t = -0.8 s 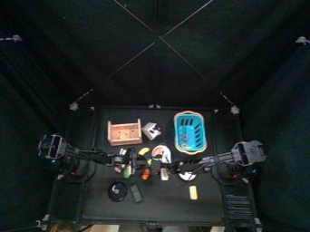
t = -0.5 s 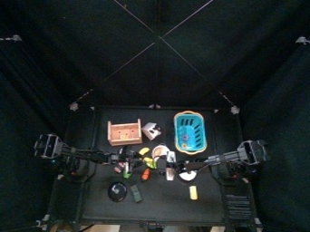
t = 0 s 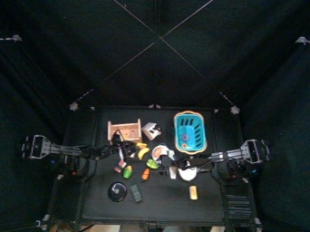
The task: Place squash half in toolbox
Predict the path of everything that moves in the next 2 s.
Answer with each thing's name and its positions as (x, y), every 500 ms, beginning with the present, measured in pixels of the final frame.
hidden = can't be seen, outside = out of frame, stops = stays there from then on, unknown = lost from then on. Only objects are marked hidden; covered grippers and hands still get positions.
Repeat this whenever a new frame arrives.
yellow squash half: (141, 145) (131, 133) (129, 132) (132, 131) hidden
robot's left gripper: (136, 149) (130, 137) (126, 134) stops

